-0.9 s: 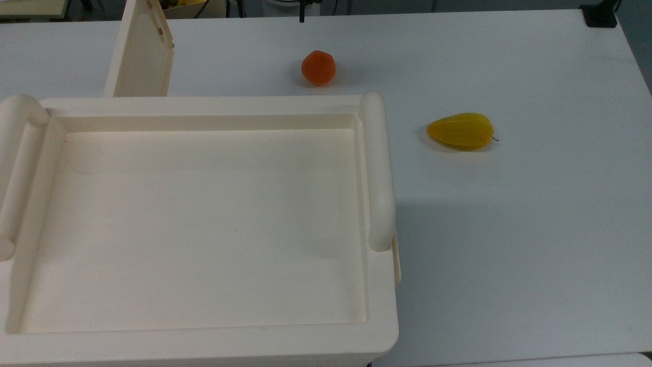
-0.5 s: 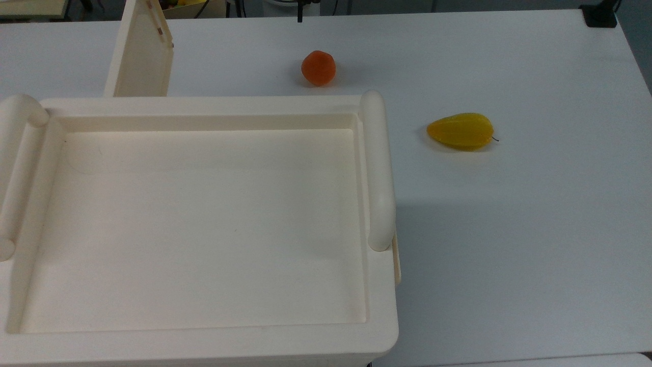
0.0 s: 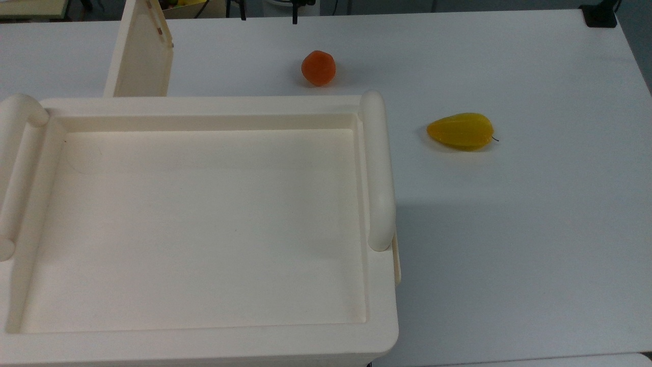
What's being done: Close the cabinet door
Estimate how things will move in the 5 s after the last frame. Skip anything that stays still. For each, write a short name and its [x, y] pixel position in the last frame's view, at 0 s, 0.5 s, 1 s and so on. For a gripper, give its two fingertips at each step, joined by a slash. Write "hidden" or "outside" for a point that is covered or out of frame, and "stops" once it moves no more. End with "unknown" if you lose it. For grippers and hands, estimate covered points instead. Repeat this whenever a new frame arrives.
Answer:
cream cabinet door: [142, 69] [142, 69] [142, 69] [142, 69] [142, 69] [143, 69] [162, 73] [205, 97] hidden hidden hidden
gripper: [249, 18]/[294, 21] [271, 23]/[272, 24] [250, 10]/[251, 10] outside outside outside [153, 10]/[153, 10] [209, 57]/[210, 57] [227, 98]/[228, 98] [230, 97]/[231, 97] [260, 49]/[261, 49]

